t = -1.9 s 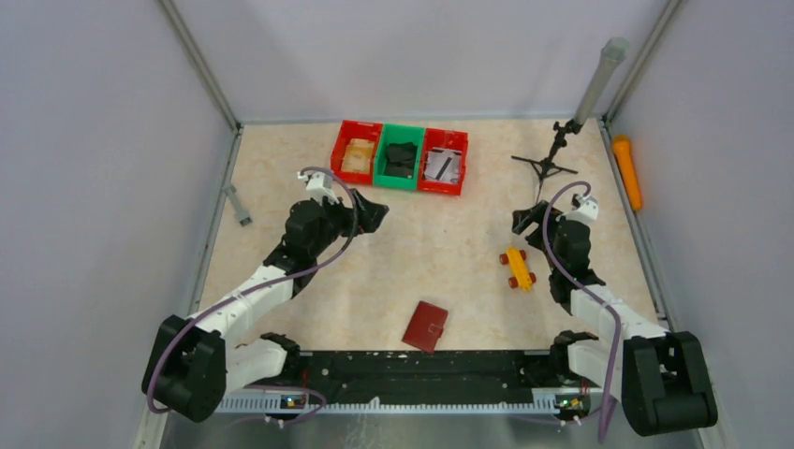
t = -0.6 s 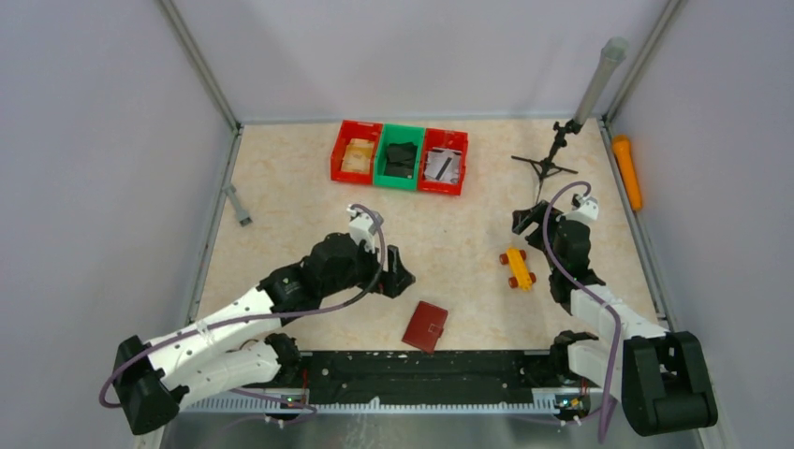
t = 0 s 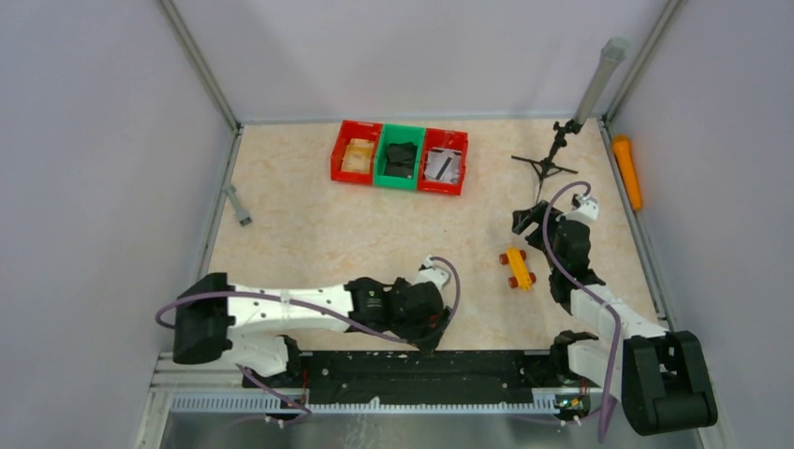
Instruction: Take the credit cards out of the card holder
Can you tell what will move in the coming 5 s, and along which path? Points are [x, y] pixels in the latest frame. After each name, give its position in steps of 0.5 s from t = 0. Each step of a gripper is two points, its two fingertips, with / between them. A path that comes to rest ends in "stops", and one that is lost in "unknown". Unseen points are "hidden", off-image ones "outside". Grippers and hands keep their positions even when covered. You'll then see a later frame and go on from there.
red card holder: [426, 326] [429, 304] [432, 282] [433, 262] [424, 254] [416, 247] [416, 247] [418, 247] [419, 245] [438, 231] [441, 234]
robot's left gripper: [404, 322]/[436, 342] [407, 332]/[438, 352] [413, 322]/[434, 335] [428, 263]/[446, 266] [438, 241]/[460, 244] [407, 235]/[430, 239] [390, 235]/[406, 235] [399, 245]/[404, 245] [405, 245]/[408, 245] [411, 247]/[423, 246] [420, 247]/[438, 246]
robot's right gripper: [516, 212]/[539, 224] [516, 213]/[539, 224] [516, 213]/[539, 224] [505, 216]/[527, 224] [486, 221]/[504, 225] [466, 222]/[484, 222] [435, 233]/[447, 230] [424, 242]/[430, 241] [425, 238]/[425, 238] [443, 228]/[443, 228] [452, 226]/[453, 226]

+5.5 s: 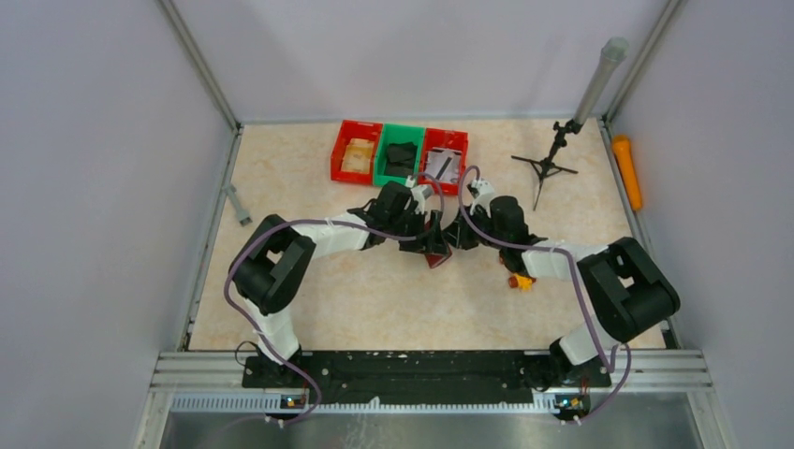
red card holder: [434, 246] [433, 246] [428, 247] [422, 248] [423, 249] [426, 249] [426, 249] [423, 249] stops
robot's left gripper: [429, 251]/[448, 252] [422, 256]/[443, 256] [418, 253]/[430, 251] [414, 250]/[414, 250] [408, 250]/[408, 250] [406, 252]/[406, 252] [407, 252]/[407, 252] [414, 252]/[414, 252] [408, 249]/[408, 249] [389, 245]/[401, 243] [403, 254]/[412, 253]
robot's right gripper: [439, 234]/[442, 233] [431, 233]/[434, 232] [426, 235]/[429, 234] [425, 239]/[428, 237] [418, 242]/[421, 240] [430, 237]/[432, 236] [445, 236]/[445, 236] [428, 243]/[428, 243] [423, 242]/[423, 242] [428, 242]/[433, 240] [430, 245]/[440, 244]

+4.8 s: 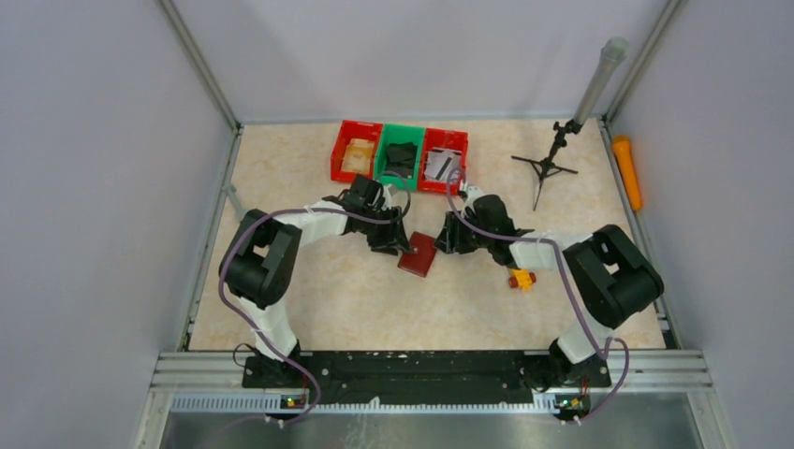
robot's left gripper: [399, 253]/[411, 250] [408, 255]/[411, 254] [415, 252]/[415, 252] [416, 247]/[416, 247] [413, 246]/[413, 246] [413, 247]/[413, 247] [414, 248]/[416, 248] [403, 240]/[418, 243] [409, 242]/[425, 246] [416, 242]/[421, 243] [391, 240]/[396, 240]
robot's right gripper: [434, 244]/[445, 242] [432, 245]/[436, 244] [429, 241]/[443, 242] [452, 216]/[480, 219] [444, 240]/[463, 242] [432, 245]/[447, 247] [438, 245]/[438, 245] stops

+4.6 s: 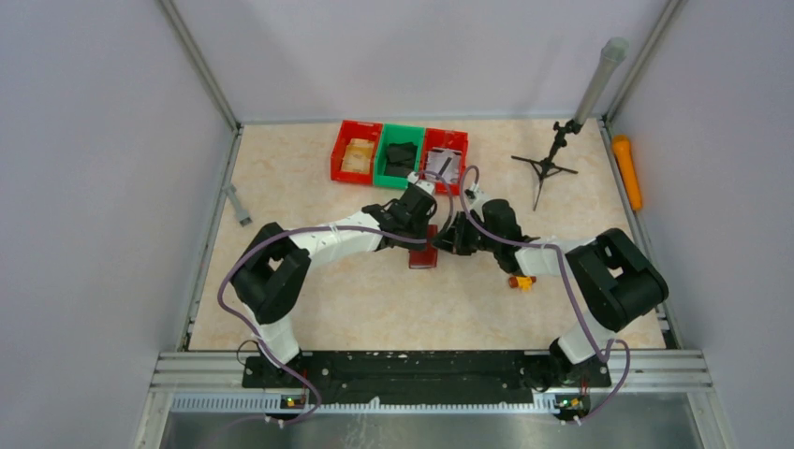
robot's left gripper: [416, 242]/[420, 243] [391, 241]/[397, 241] [398, 242]/[402, 242] [409, 249]/[409, 249] [416, 232]/[416, 232] stops
robot's right gripper: [434, 244]/[434, 244] [436, 245]/[436, 245] [437, 247]/[437, 247] [438, 244]/[453, 245] [432, 241]/[454, 240] [430, 246]/[447, 245] [425, 249]/[444, 246] [424, 250]/[442, 248] [430, 248]/[446, 247] [432, 244]/[456, 242] [423, 250]/[444, 247]

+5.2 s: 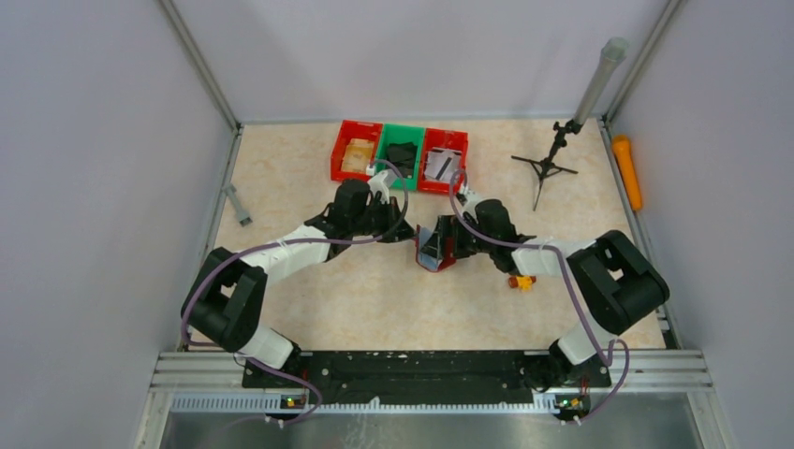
robot's right gripper: [420, 250]/[442, 247] [426, 248]/[439, 246] [430, 242]/[439, 242] [434, 240]/[448, 240] [433, 242]/[455, 242] [431, 244]/[452, 244] [427, 245]/[446, 245] [425, 245]/[446, 244] [427, 247]/[440, 246] [432, 243]/[445, 243] [448, 233]/[471, 234]

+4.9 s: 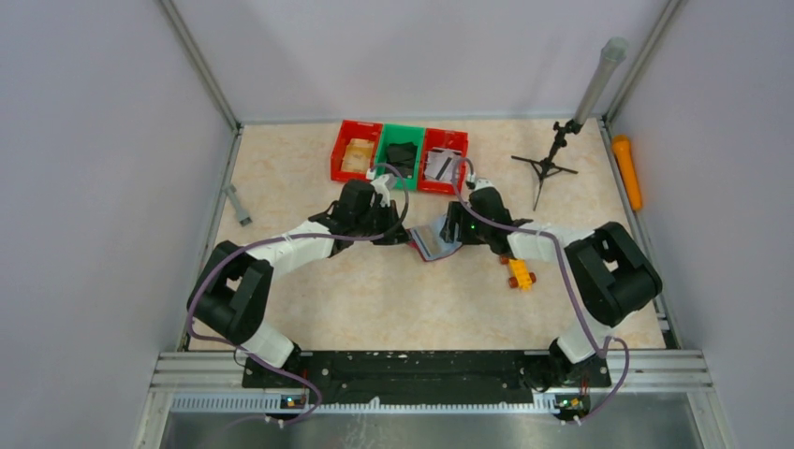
robot's left gripper: [410, 239]/[410, 239] [410, 239]/[410, 239] [410, 238]/[410, 238] [409, 237]/[409, 237] [406, 244]/[406, 244] [391, 236]/[409, 233] [396, 243]/[418, 238] [407, 245]/[415, 243] [413, 246]/[413, 246] stops
robot's right gripper: [443, 234]/[464, 235] [465, 235]/[491, 237] [451, 238]/[479, 237] [446, 242]/[462, 241] [446, 245]/[446, 245] [455, 241]/[456, 241] [453, 240]/[453, 240] [446, 246]/[447, 246] [443, 244]/[453, 245] [429, 243]/[451, 243] [424, 244]/[444, 242]

